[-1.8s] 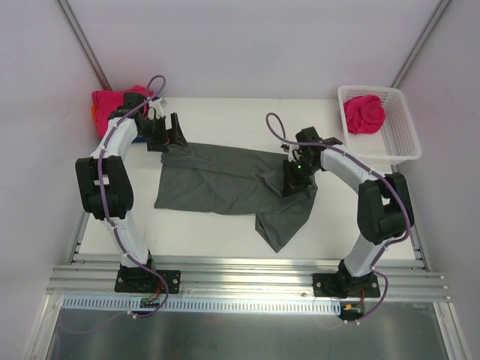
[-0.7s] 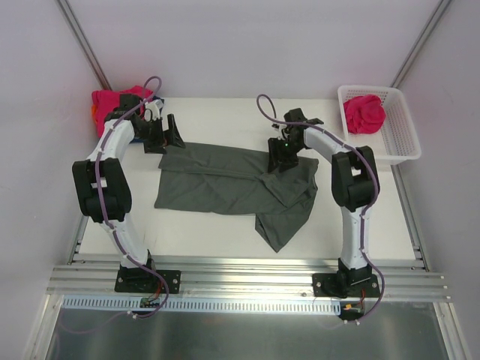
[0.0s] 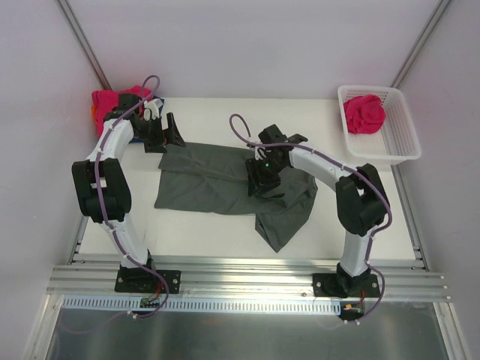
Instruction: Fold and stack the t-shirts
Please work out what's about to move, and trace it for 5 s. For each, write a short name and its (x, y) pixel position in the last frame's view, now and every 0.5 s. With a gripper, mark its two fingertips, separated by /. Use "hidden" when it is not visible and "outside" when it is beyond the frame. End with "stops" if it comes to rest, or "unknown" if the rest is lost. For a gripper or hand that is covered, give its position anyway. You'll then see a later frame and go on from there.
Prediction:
dark grey t-shirt: (242, 186) (242, 186) (242, 185) (243, 179) (244, 172) (245, 166) (245, 161) stops
robot's left gripper: (167, 151)/(185, 144) (169, 147)/(186, 140) (175, 154)/(192, 147) (182, 158)/(199, 151) (183, 155)/(200, 149) (183, 143)/(200, 137) (183, 141)/(201, 136) (170, 130)/(193, 128) (169, 177)/(181, 172) (169, 187)/(181, 180) (169, 186)/(181, 178)
robot's right gripper: (250, 195)/(260, 193) (259, 189)/(270, 187) (281, 161)/(291, 162) (284, 167)/(295, 169) (291, 158)/(303, 162) (289, 146)/(301, 149) (292, 139)/(305, 142) (295, 137)/(309, 140) (289, 192)/(302, 196) (275, 204)/(287, 206) (279, 209)/(291, 212)

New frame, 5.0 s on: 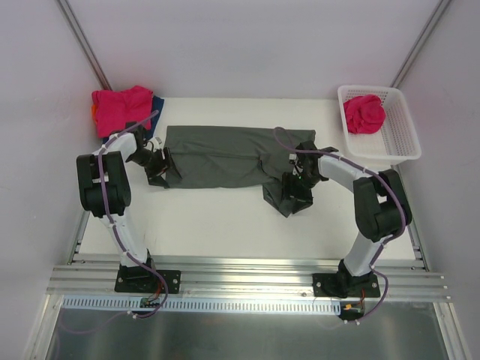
dark grey t-shirt: (245, 161) (245, 161) (245, 161) (245, 161) (244, 160) (243, 156) (240, 151) (240, 150) (238, 146) (237, 144) (235, 140)
robot's left gripper: (169, 186)/(181, 178) (163, 183)/(174, 175) (162, 185)/(172, 178) (167, 185)/(168, 184) (167, 182)/(168, 181) (163, 166)/(163, 166) (166, 149)/(167, 148) (169, 142)/(169, 141) (167, 132)/(167, 132) (170, 133)/(171, 133) (167, 129)/(168, 129)
robot's right gripper: (280, 209)/(292, 212) (282, 211)/(294, 214) (285, 211)/(287, 212) (286, 211)/(286, 211) (288, 201)/(288, 201) (296, 189)/(296, 189) (299, 165)/(299, 165) (298, 147)/(298, 147) (298, 143)/(298, 143) (298, 141)/(298, 141) (293, 137)/(293, 137)

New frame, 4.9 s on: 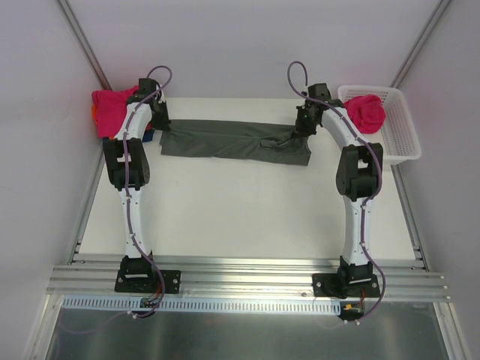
robot's left gripper: (168, 129)/(168, 129) (154, 132)/(176, 127) (165, 134)/(184, 129) (183, 139)/(190, 137) (186, 145)/(194, 141) (187, 145)/(195, 142) stops
robot's right gripper: (294, 137)/(294, 137) (284, 134)/(303, 136) (272, 132)/(289, 135) (247, 142)/(264, 146) (249, 153)/(266, 156) (258, 146)/(275, 150) (258, 141)/(275, 145) (259, 135)/(276, 138) (267, 134)/(284, 137) (267, 138)/(277, 139) (270, 132)/(271, 132)

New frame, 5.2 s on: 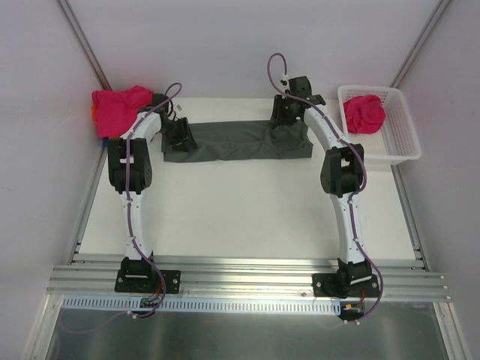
dark grey t-shirt: (238, 140) (239, 142) (239, 142) (239, 142) (237, 145) (237, 152) (239, 160) stops
robot's left gripper: (189, 150)/(197, 147) (191, 152)/(199, 149) (185, 133)/(202, 127) (186, 146)/(200, 143) (183, 149)/(197, 144) (190, 177)/(201, 171) (211, 199)/(223, 194) (218, 187)/(230, 185) (192, 175)/(201, 173) (186, 191)/(195, 188) (182, 191)/(190, 187)
robot's right gripper: (270, 123)/(277, 124) (264, 127)/(278, 128) (273, 118)/(289, 121) (270, 143)/(284, 148) (269, 145)/(283, 149) (268, 138)/(283, 143) (275, 130)/(290, 136) (273, 127)/(288, 134) stops

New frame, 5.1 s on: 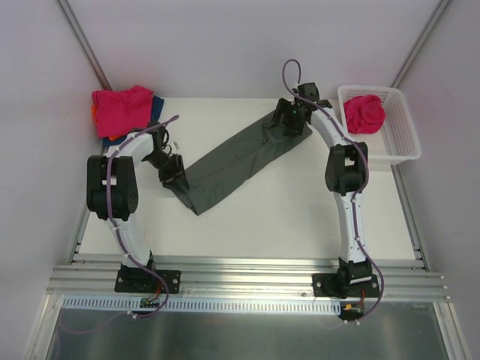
dark grey t-shirt: (239, 160) (239, 160) (239, 159) (239, 159) (237, 160) (235, 162) (234, 163) (231, 164) (231, 164) (232, 165) (237, 174)
robot's left gripper: (182, 192)/(189, 188) (181, 193)/(186, 190) (180, 193)/(185, 190) (179, 191)/(184, 188) (181, 185)/(184, 183) (182, 187)/(182, 187) (177, 197)/(178, 196) (169, 198)/(177, 194) (165, 186)/(180, 177) (177, 188)/(192, 180) (188, 210)/(202, 203)
robot's right gripper: (269, 128)/(284, 134) (268, 129)/(282, 135) (265, 130)/(280, 135) (264, 130)/(279, 135) (264, 130)/(279, 135) (264, 130)/(279, 135) (262, 130)/(277, 135) (260, 131)/(276, 136) (260, 133)/(275, 138) (263, 135)/(278, 140) (268, 125)/(283, 132)

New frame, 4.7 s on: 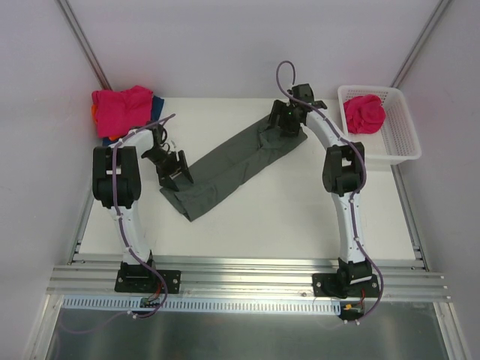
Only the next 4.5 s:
dark grey t-shirt: (233, 165) (239, 178) (239, 178) (239, 178) (239, 178) (238, 176) (238, 175) (236, 173) (238, 169) (240, 168)
robot's left gripper: (179, 190)/(193, 183) (196, 219)/(211, 214) (212, 226)/(227, 223) (190, 180)/(206, 176) (205, 202)/(220, 202) (204, 205)/(219, 203) (204, 205)/(218, 201) (210, 215)/(224, 211) (219, 213)/(241, 211) (203, 170)/(226, 176)
robot's right gripper: (266, 129)/(281, 135) (266, 128)/(281, 135) (262, 123)/(276, 130) (268, 122)/(282, 129) (267, 118)/(281, 126) (253, 135)/(268, 141) (249, 143)/(264, 149) (245, 135)/(259, 143) (248, 132)/(262, 140) (254, 133)/(268, 141)

